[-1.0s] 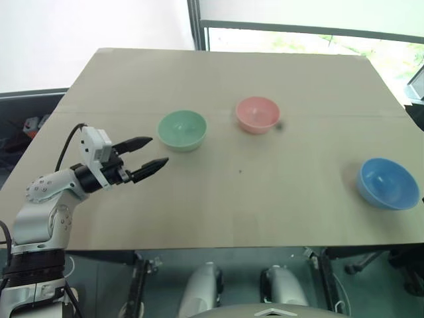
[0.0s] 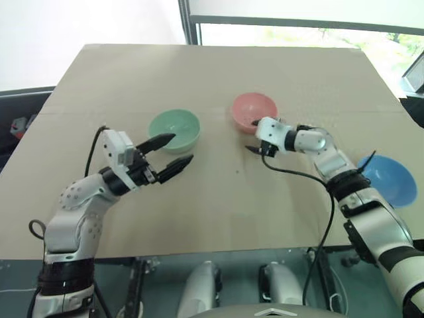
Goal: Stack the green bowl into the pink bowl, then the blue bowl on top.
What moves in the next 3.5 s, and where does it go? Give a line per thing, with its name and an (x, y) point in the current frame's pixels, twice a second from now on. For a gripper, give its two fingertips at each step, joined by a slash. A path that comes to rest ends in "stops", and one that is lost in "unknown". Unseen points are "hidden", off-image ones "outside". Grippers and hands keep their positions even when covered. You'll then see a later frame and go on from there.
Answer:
green bowl: (175, 131) (174, 131) (178, 130) (184, 129) (186, 124) (215, 129) (230, 143) (246, 158)
pink bowl: (254, 113) (254, 113) (244, 160) stops
left gripper: (176, 134)/(193, 155) (162, 144)/(182, 164) (164, 131)/(185, 149) (181, 131)/(193, 148) (189, 136)/(193, 143) (212, 136)/(217, 149) (214, 134)/(218, 157) (215, 131)/(219, 165)
right gripper: (252, 123)/(245, 146) (248, 131)/(246, 135) (242, 174)/(242, 185) (265, 140)/(252, 168) (289, 135)/(271, 159) (318, 145)/(301, 163) (346, 162)/(334, 174) (374, 178)/(367, 185)

